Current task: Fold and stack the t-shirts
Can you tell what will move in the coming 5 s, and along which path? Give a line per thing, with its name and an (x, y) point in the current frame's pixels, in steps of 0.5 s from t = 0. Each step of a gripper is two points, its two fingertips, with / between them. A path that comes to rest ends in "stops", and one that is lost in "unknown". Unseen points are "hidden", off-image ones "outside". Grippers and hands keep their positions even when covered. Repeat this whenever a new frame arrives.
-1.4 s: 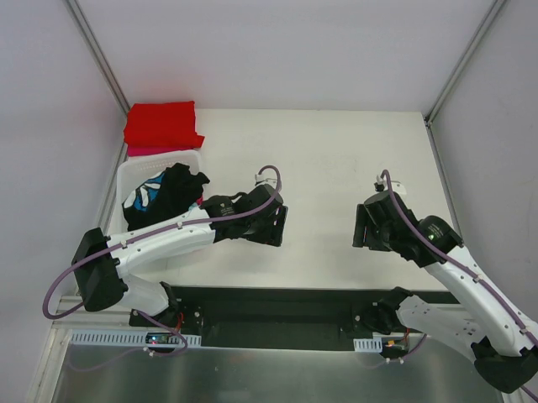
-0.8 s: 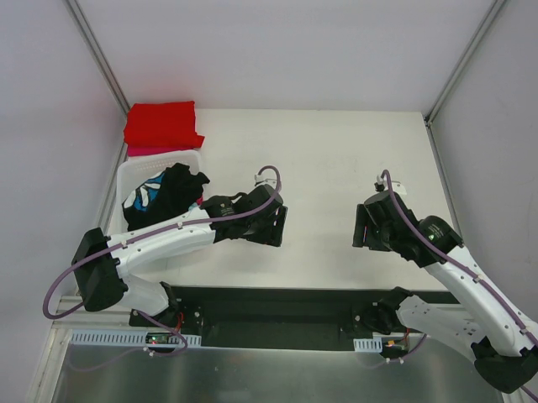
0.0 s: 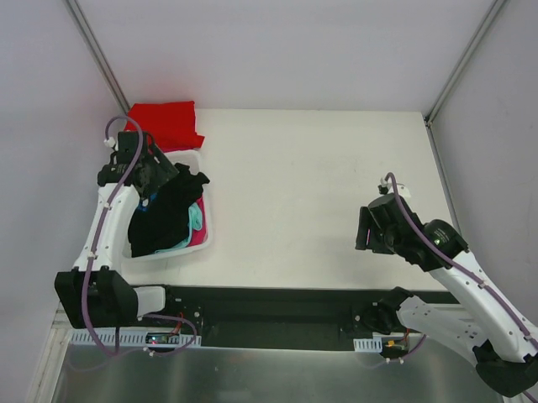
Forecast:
white laundry basket: (163, 206) (163, 206) (163, 206) (163, 206) (168, 204) (226, 194) (309, 185) (334, 186) (335, 186) (339, 184) (363, 166)
black t-shirt with daisy print: (162, 209) (162, 209) (162, 209) (162, 209) (167, 208) (225, 198) (310, 187) (336, 187) (337, 187) (340, 185) (365, 169)
teal t-shirt: (169, 218) (169, 218) (169, 218) (169, 218) (174, 217) (231, 206) (311, 197) (337, 198) (338, 198) (341, 196) (364, 177)
crumpled pink t-shirt: (191, 222) (191, 222) (191, 222) (191, 222) (195, 222) (252, 213) (332, 209) (356, 211) (357, 211) (360, 208) (382, 189)
robot's left gripper: (153, 189)/(172, 174) (126, 214)/(140, 196) (115, 201)/(128, 184) (106, 200)/(121, 184) (122, 209)/(135, 194) (180, 194)/(195, 181) (271, 169)/(287, 161) (280, 170)/(300, 170) (202, 193)/(225, 189) (191, 214)/(214, 208) (193, 218)/(216, 212)
robot's right gripper: (358, 239)/(382, 241) (359, 240)/(382, 242) (358, 240)/(382, 242) (357, 240)/(380, 241) (358, 240)/(381, 241) (361, 242)/(385, 243) (365, 246)/(389, 247) (355, 245)/(378, 245) (308, 239)/(328, 235) (275, 236)/(293, 230) (294, 216)/(313, 214)

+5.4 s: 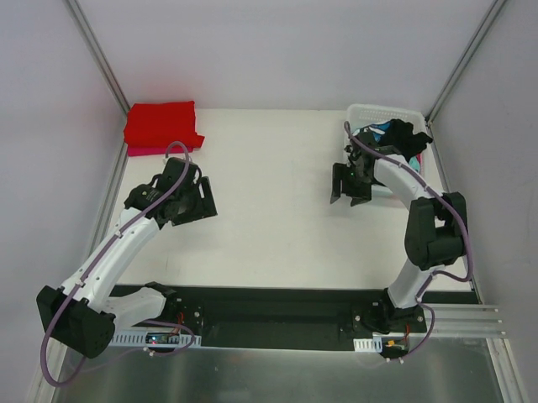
white laundry basket: (386, 151) (394, 143) (401, 140) (402, 139) (406, 138) (420, 134) stops
black t-shirt with daisy print: (387, 153) (395, 145) (400, 142) (401, 141) (404, 140) (416, 136) stops
teal t-shirt: (388, 160) (396, 152) (402, 148) (403, 148) (407, 146) (420, 142) stops
crumpled pink t-shirt: (409, 169) hidden (424, 151) (424, 151) (428, 150) (443, 145) (444, 144) hidden hidden hidden (444, 144)
robot's left gripper: (193, 218)/(215, 212) (192, 219)/(215, 214) (192, 220)/(215, 214) (194, 220)/(216, 214) (196, 220)/(218, 214) (195, 222)/(217, 216) (195, 222)/(217, 216) (199, 227)/(220, 221) (202, 227)/(223, 221) (204, 227)/(225, 221) (208, 227)/(229, 222)
robot's right gripper: (332, 202)/(351, 204) (365, 188)/(383, 195) (341, 169)/(359, 173) (317, 152)/(334, 156) (335, 148)/(350, 153) (347, 146)/(362, 151) (361, 127)/(378, 134) (434, 118)/(453, 128) (436, 140)/(454, 149) (445, 161)/(446, 162) (439, 139)/(439, 139)

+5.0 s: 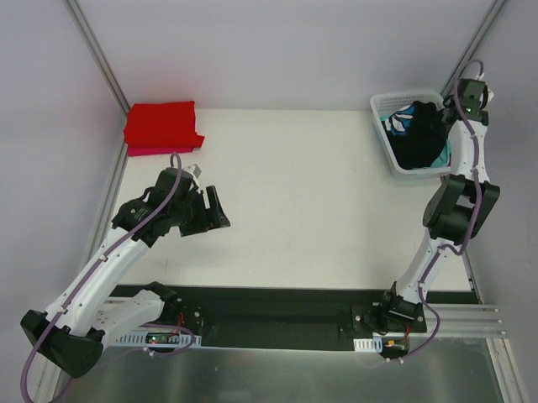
black t-shirt with daisy print: (418, 134) (398, 128) (367, 160) (318, 252) (326, 225) (323, 192) (317, 197) (313, 212) (308, 226) stops
robot's left gripper: (208, 227)/(229, 222) (208, 226)/(229, 221) (210, 225)/(232, 219) (210, 224)/(232, 219) (210, 224)/(231, 219) (209, 223)/(230, 218) (210, 223)/(232, 218) (211, 222)/(233, 217) (217, 224)/(238, 219) (230, 229)/(251, 227) (227, 226)/(249, 224)
robot's right gripper: (440, 130)/(440, 130) outside (373, 74)/(373, 74) (376, 123)/(376, 123) (350, 74)/(350, 74) (348, 63)/(348, 63) (338, 94)/(341, 95) (330, 145)/(348, 143) (332, 246)/(358, 242) (328, 251)/(353, 249) (324, 238)/(327, 238)

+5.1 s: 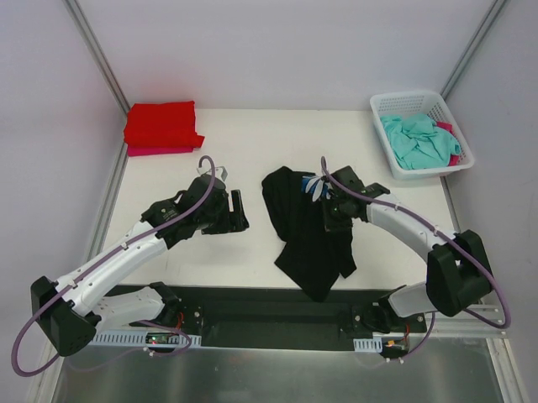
black t-shirt with daisy print: (308, 228) (309, 208) (308, 208) (308, 208) (308, 208) (308, 208) (308, 208) (308, 208) (308, 207) (324, 195) (346, 174)
robot's left gripper: (226, 225)/(248, 224) (225, 226)/(247, 224) (222, 227)/(244, 225) (221, 228)/(243, 226) (217, 227)/(239, 225) (218, 226)/(240, 224) (218, 226)/(240, 224) (218, 226)/(240, 224) (218, 227)/(240, 225) (231, 225)/(253, 223) (261, 240)/(282, 243)
robot's right gripper: (323, 232)/(323, 232) (314, 175)/(314, 175) (299, 176)/(313, 174) (326, 195)/(344, 188) (333, 231)/(344, 223) (321, 236)/(329, 227) (321, 231)/(327, 223) (323, 219)/(323, 219) (326, 190)/(326, 190) (388, 109)/(388, 109) (398, 62)/(398, 62)

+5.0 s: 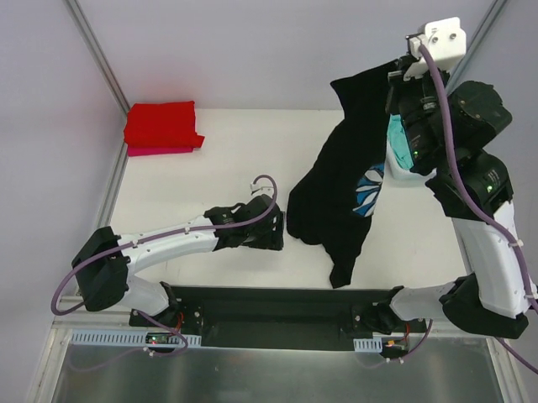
black t-shirt with daisy print: (346, 174) (368, 176) (370, 191) (364, 190) (360, 191) (360, 192) (361, 192) (361, 192) (361, 193) (360, 193) (346, 195)
robot's left gripper: (261, 240)/(282, 243) (260, 239)/(281, 241) (271, 227)/(289, 228) (306, 240)/(322, 245) (288, 241)/(307, 249) (291, 252)/(307, 265) (301, 260)/(314, 270) (292, 246)/(308, 258) (297, 240)/(313, 253) (314, 244)/(329, 257) (320, 248)/(321, 248)
robot's right gripper: (397, 61)/(397, 61) (441, 39)/(441, 39) (427, 64)/(427, 64) (416, 64)/(416, 64) (408, 68)/(408, 68) (406, 70)/(406, 70) (405, 71)/(405, 71) (413, 76)/(413, 76) (399, 77)/(399, 77) (407, 75)/(407, 75) (414, 85)/(414, 85)

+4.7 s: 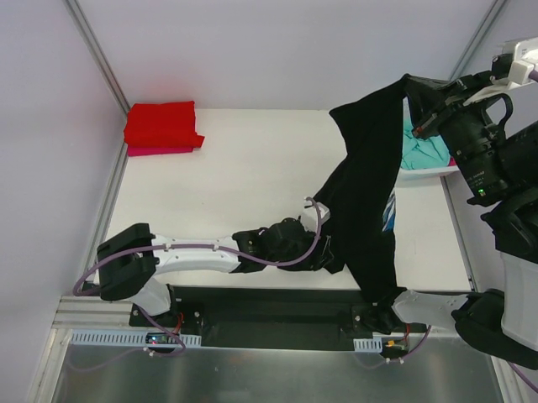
black t-shirt with daisy print: (360, 193) (339, 195) (318, 198) (297, 200) (305, 200) (314, 201) (322, 201) (323, 204) stops
robot's left gripper: (321, 246)/(333, 255) (301, 232)/(302, 233) (222, 180)/(224, 181) (183, 190)/(185, 190) (271, 224)/(272, 224) (345, 266)/(346, 266) (344, 264)/(345, 264) (306, 251)/(330, 265) (253, 245)/(276, 254) (262, 242)/(282, 251) (258, 247)/(276, 257)
robot's right gripper: (407, 76)/(407, 76) (413, 95)/(413, 95) (415, 104)/(415, 104) (420, 85)/(420, 85) (390, 77)/(390, 77) (384, 70)/(384, 70) (381, 71)/(381, 71) (378, 72)/(378, 72) (379, 73)/(379, 73) (380, 75)/(380, 75) (377, 79)/(377, 79)

